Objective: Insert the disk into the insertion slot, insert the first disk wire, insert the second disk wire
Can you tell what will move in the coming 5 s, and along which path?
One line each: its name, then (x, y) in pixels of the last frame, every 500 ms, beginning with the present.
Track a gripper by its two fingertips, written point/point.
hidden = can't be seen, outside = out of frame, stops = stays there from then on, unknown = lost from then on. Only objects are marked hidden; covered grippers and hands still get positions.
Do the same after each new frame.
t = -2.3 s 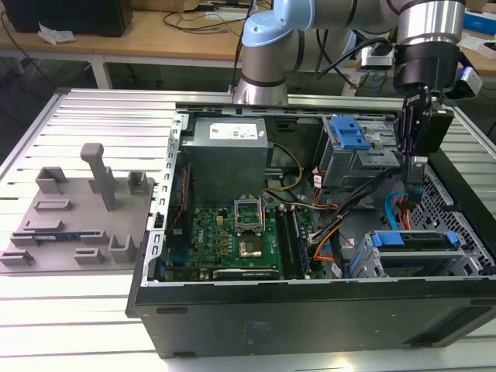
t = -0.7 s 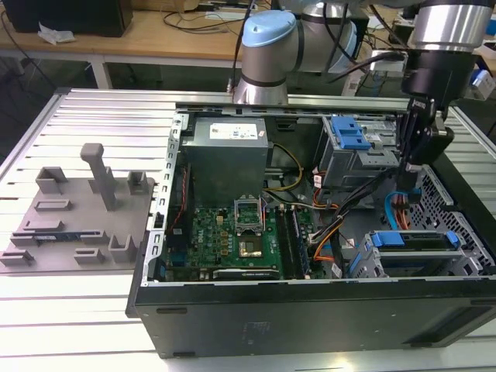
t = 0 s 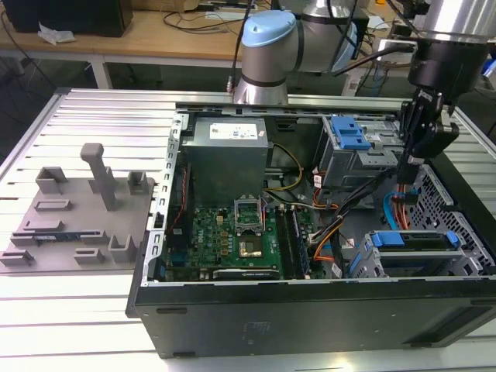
black SATA power connector with red and orange wires: (405, 181) (408, 181) (412, 183) (418, 188) (422, 194) (426, 197) (428, 200) (429, 200) (427, 196) stops
gripper: (406, 174)/(408, 176) (409, 173)/(410, 175) (416, 178)/(417, 180) (421, 183)/(422, 185) (424, 186)/(426, 190) (429, 192)/(430, 195) (430, 192)/(432, 195) (430, 191)/(432, 195) (427, 186)/(429, 189) stops

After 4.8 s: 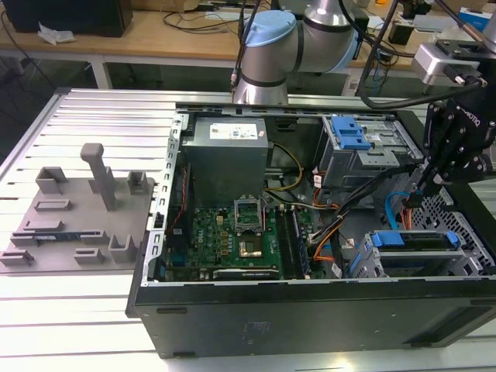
black SATA power connector with red and orange wires: (426, 195) (427, 197) (430, 203) (435, 211) (436, 212) (436, 214) (437, 215) (439, 219) (439, 222) stops
gripper: (427, 186)/(429, 189) (428, 188)/(430, 192) (433, 197)/(435, 200) (438, 204)/(440, 208) (438, 205)/(441, 209) (439, 206)/(441, 210) (439, 208)/(442, 212) (441, 212)/(443, 216) stops

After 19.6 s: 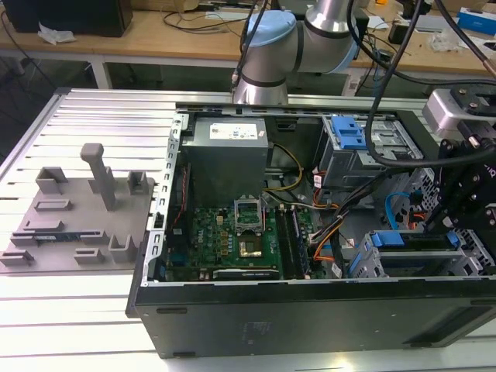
black SATA power connector with red and orange wires: (432, 231) (432, 233) (432, 234) (432, 236) (433, 236) (441, 233) (444, 231) (446, 228) (445, 226) (445, 224) (444, 222)
gripper: (436, 223)/(438, 228) (436, 224)/(438, 229) (435, 226)/(436, 230) (434, 227)/(436, 231) (433, 227)/(436, 233) (439, 214)/(445, 228) (443, 209)/(450, 223) (443, 209)/(450, 222) stops

